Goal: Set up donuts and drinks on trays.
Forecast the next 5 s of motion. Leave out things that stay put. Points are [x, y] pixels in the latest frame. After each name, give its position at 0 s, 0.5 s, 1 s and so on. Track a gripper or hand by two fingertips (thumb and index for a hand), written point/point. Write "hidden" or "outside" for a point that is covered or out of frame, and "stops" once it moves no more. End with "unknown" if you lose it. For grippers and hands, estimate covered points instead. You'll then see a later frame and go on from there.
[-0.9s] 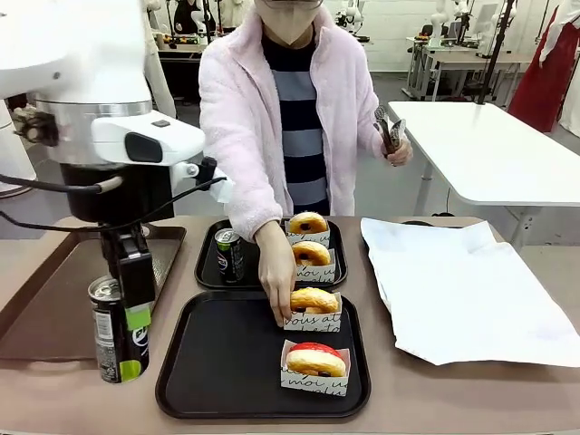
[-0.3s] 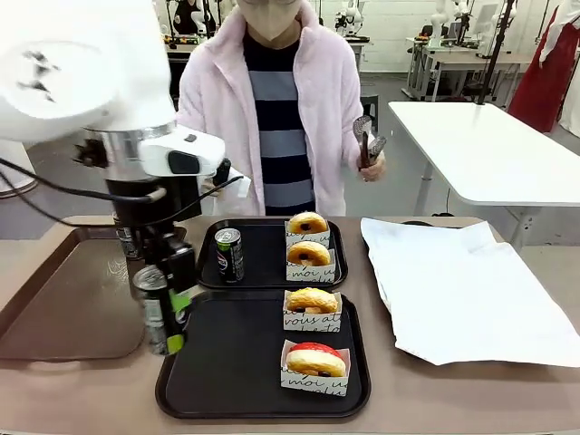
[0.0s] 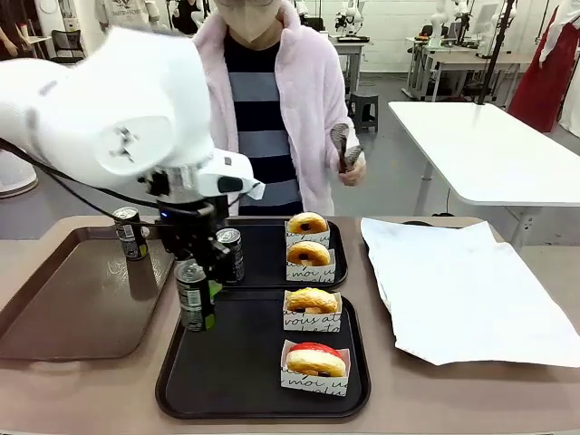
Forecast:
black soda can: [195, 295] [225, 313] [230, 319] stops
metal serving tongs: [345, 150] [331, 150] [329, 156] [341, 163] [345, 167] [345, 167] [344, 166] stops
hand on the right: [341, 167]/[340, 176] [328, 166]/[328, 175] [325, 171]/[327, 180] [337, 177]/[338, 186] [337, 182]/[337, 191] [337, 182]/[337, 191] [336, 182]/[336, 191] [335, 181]/[335, 191] [334, 181]/[333, 190] stops
robot's left gripper: [215, 291]/[193, 276] [245, 305]/[221, 293] [252, 313]/[225, 301] [258, 304]/[218, 288] [245, 266]/[199, 251] [241, 263]/[194, 249] [237, 256]/[190, 248] [117, 211]/[89, 247] [53, 196]/[30, 238] [31, 191]/[29, 244] [12, 209]/[30, 255]

